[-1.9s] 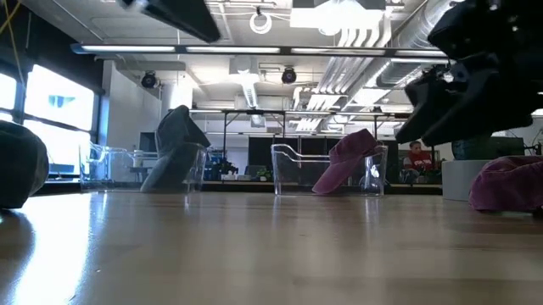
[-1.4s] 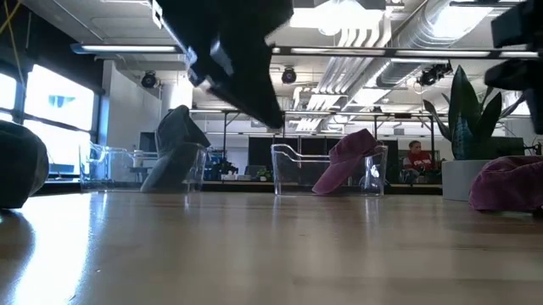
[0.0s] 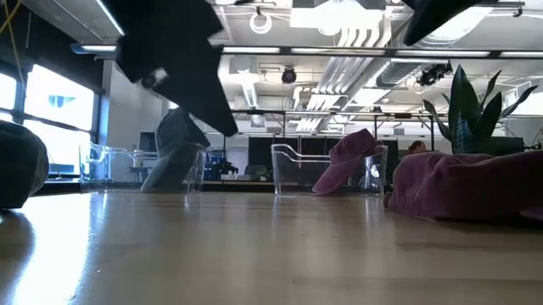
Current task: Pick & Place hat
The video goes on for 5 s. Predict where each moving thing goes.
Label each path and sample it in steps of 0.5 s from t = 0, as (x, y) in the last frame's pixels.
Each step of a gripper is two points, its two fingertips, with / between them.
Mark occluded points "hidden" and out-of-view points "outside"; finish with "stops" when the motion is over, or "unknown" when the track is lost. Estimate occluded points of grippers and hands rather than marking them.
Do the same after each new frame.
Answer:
maroon baseball cap: (475, 186) (475, 186) (475, 188) (355, 131) (445, 179) (407, 127) (350, 123) (398, 171) (395, 173) (378, 176) (339, 179)
robot's left gripper: (234, 132)/(235, 136) (229, 126)/(231, 130) (233, 130)/(235, 134) (210, 128)/(211, 132) (215, 133)/(216, 136) (212, 142)/(213, 146) (176, 141)/(178, 144) (214, 133)/(214, 135) (276, 85)/(279, 85) (352, 86)/(359, 82) (337, 177)/(343, 175)
robot's right gripper: (410, 47)/(409, 47) (514, 169)/(474, 166) (496, 209)/(477, 203) (367, 74)/(366, 74) (526, 171)/(518, 172) (375, 61)/(373, 60) (402, 100)/(398, 99) (537, 189)/(493, 189) outside/(501, 180) (447, 139)/(443, 140) (433, 181)/(432, 180)

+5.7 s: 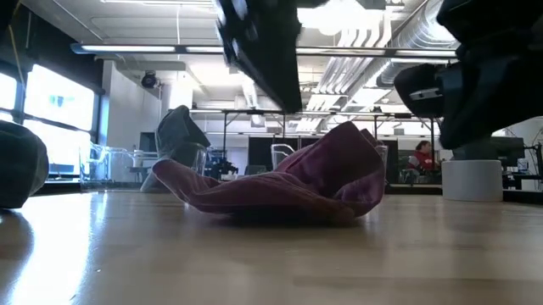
maroon baseball cap: (284, 182) (310, 182) (305, 181) (346, 186) (339, 186) (330, 187) (318, 187) (318, 186) (350, 181) (352, 178) (336, 181)
robot's left gripper: (294, 115)/(296, 114) (395, 152)/(395, 152) (304, 193)/(304, 193) (281, 160)/(281, 160) (373, 210)/(373, 210) (342, 188)/(342, 188) (275, 196)/(275, 196) (290, 204)/(290, 204) (335, 162)/(335, 162) (328, 171)/(328, 171) (332, 170)/(332, 170)
robot's right gripper: (447, 145)/(446, 145) (478, 132)/(478, 132) (372, 159)/(372, 159) (423, 216)/(423, 216) (448, 203)/(448, 203) (467, 198)/(467, 198) (461, 192)/(418, 176) (408, 215)/(406, 213) (458, 192)/(457, 192) (454, 168)/(427, 162) (424, 220)/(393, 198)

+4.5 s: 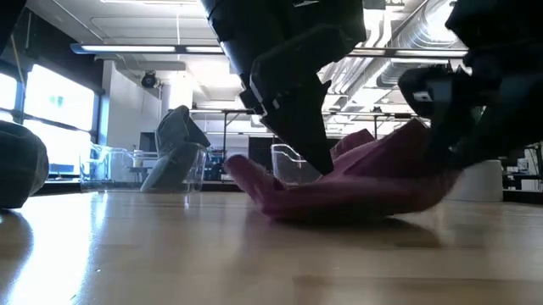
maroon baseball cap: (352, 178) (336, 181) (349, 180) (383, 172) (390, 182) (386, 182) (403, 184) (415, 183) (410, 178) (403, 186) (389, 183)
robot's left gripper: (328, 171)/(328, 171) (332, 170)/(332, 170) (322, 182)/(322, 182) (337, 192)/(337, 192) (366, 170)/(366, 170) (342, 203)/(342, 203) (400, 163)/(400, 163) (399, 234)/(399, 234) (366, 131)/(366, 131) (407, 167)/(421, 171) (380, 133)/(379, 138)
robot's right gripper: (454, 168)/(427, 162) (424, 220)/(393, 198) (441, 216)/(439, 215) (464, 176)/(457, 173) (502, 201)/(444, 180) (475, 204)/(465, 200) outside/(530, 174) (513, 150)/(498, 148) (482, 151)/(445, 146) (508, 152)/(460, 146) (536, 139)/(478, 137)

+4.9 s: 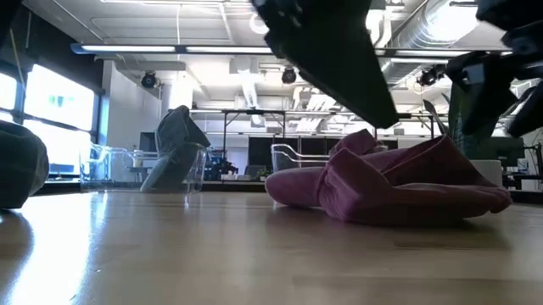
maroon baseball cap: (390, 184) (382, 178) (374, 171) (366, 164) (373, 151) (378, 118) (345, 81) (315, 122) (327, 135) (331, 155) (333, 159)
robot's left gripper: (382, 127)/(389, 128) (362, 202)/(350, 226) (378, 157)/(378, 159) (373, 129)/(373, 129) (367, 113)/(368, 120) (258, 68)/(259, 85) (224, 124)/(228, 144) (250, 133)/(254, 153) (249, 134)/(253, 154) (249, 136)/(253, 156) (254, 137)/(258, 157)
robot's right gripper: (506, 136)/(465, 134) outside/(494, 175) (518, 183)/(464, 162) (483, 211)/(459, 196) (491, 183)/(486, 181) (384, 58)/(383, 58) (337, 25)/(337, 26) (307, 82)/(308, 82) (317, 93)/(319, 93) (330, 102)/(334, 103) (312, 91)/(314, 93)

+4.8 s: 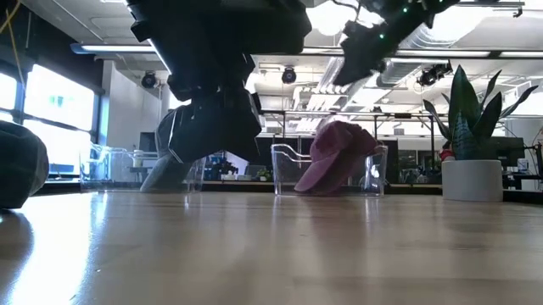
grey baseball cap: (8, 164) (8, 164) (8, 164) (8, 164) (8, 164) (8, 164) (8, 164) (14, 167) (34, 154) (101, 134) (212, 142)
robot's left gripper: (253, 136)/(257, 156) (253, 140)/(256, 160) (251, 143)/(255, 162) (223, 70)/(222, 77) outside outside (7, 97)/outside outside outside (159, 46)/(159, 46) (174, 151)/(174, 151)
robot's right gripper: (334, 85)/(339, 85) (316, 141)/(316, 141) (330, 114)/(330, 114) (388, 120)/(388, 120) (421, 119)/(420, 119) (419, 119)/(419, 119) (416, 119)/(415, 119) (419, 126)/(419, 126) (419, 126)/(418, 126) (417, 123)/(417, 123) (424, 136)/(423, 136)

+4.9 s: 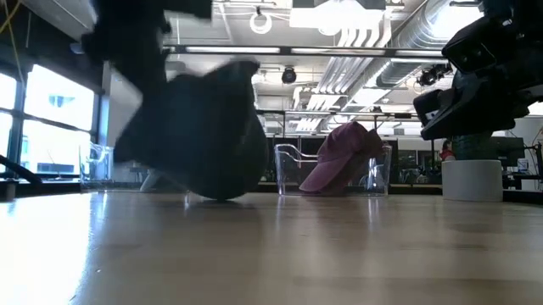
grey baseball cap: (197, 136) (274, 167) (308, 185) (368, 190) (377, 197) (313, 192) (303, 187) (307, 187) (297, 185) stops
robot's left gripper: (171, 105)/(171, 105) (258, 175)/(257, 174) (307, 115)/(308, 95) (435, 166)/(447, 162) (350, 170)/(361, 167) (249, 182)/(255, 186) (327, 222)/(338, 225) (318, 144)/(327, 144) (300, 194)/(309, 197) (306, 191)/(316, 194) (310, 201)/(320, 204)
robot's right gripper: (424, 137)/(424, 137) (415, 121)/(414, 122) (423, 135)/(422, 135) (416, 134)/(416, 134) (457, 132)/(457, 132) (434, 187)/(434, 187) (452, 151)/(451, 151) (426, 149)/(420, 148) (371, 170)/(370, 165) (360, 163)/(357, 167) (336, 184)/(336, 184)

